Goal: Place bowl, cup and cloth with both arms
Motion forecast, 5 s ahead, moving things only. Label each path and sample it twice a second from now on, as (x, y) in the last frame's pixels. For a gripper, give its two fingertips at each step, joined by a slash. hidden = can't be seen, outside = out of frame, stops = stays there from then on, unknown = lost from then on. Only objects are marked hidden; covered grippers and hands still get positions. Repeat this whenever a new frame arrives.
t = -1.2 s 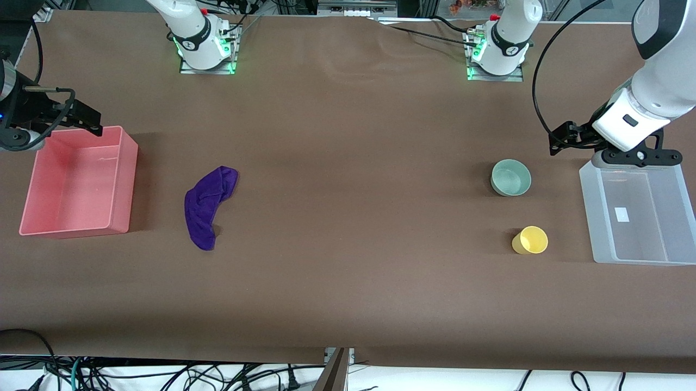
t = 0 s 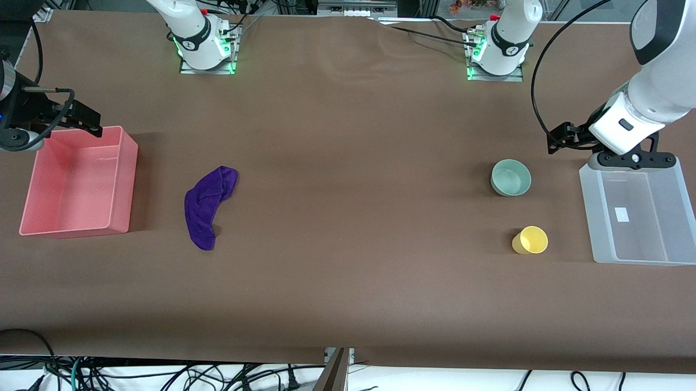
purple cloth: (208, 203) (208, 203) (208, 203) (208, 203) (208, 203) (208, 203) (206, 205) (190, 204) (120, 181) (55, 157) (72, 168)
green bowl: (511, 177) (511, 177) (511, 177) (511, 177) (511, 178) (523, 175) (575, 167) (624, 170) (621, 189) (619, 195) (620, 195)
robot's left gripper: (551, 150)/(591, 151) (549, 148)/(587, 151) (533, 159)/(566, 165) (517, 174)/(543, 183) (517, 184)/(527, 187) (527, 185)/(528, 186) (587, 178)/(588, 179) (643, 181)/(644, 182) (622, 205)/(623, 205) (627, 204)/(640, 213) (593, 205)/(624, 222)
robot's right gripper: (52, 133)/(98, 133) (52, 133)/(98, 133) (71, 150)/(114, 149) (114, 184)/(150, 182) (166, 205)/(195, 203) (181, 201)/(202, 200) (193, 200)/(194, 200) (177, 202)/(178, 202) (101, 166)/(103, 166) (18, 141)/(19, 141) (48, 151)/(49, 151)

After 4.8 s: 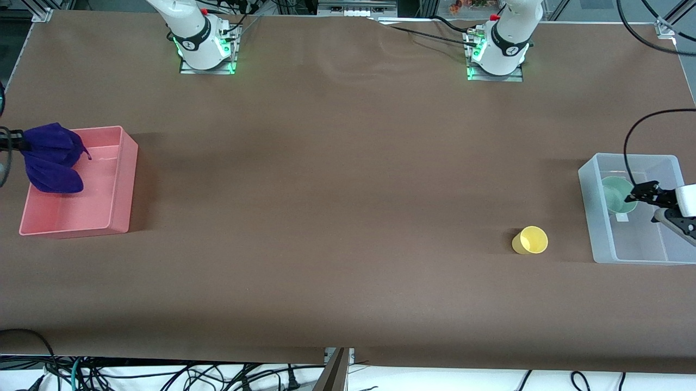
purple cloth: (53, 157) (93, 178) (100, 182) stops
yellow cup: (530, 240) (530, 240) (531, 239) (536, 235) (599, 204) (634, 185) (635, 183) (629, 184) (623, 186) stops
robot's left gripper: (626, 200)/(650, 217) (555, 217)/(586, 225) (528, 238)/(543, 239) (537, 241)/(539, 241) (601, 204)/(603, 205) (655, 189)/(656, 189) (635, 193)/(636, 193) (623, 191)/(635, 196) (622, 180)/(653, 195) (581, 168)/(620, 179) (562, 156)/(604, 167)
robot's right gripper: (28, 147)/(29, 147) (49, 155)/(60, 153) (24, 154)/(62, 145) (32, 152)/(77, 142) (39, 146)/(88, 142) stops

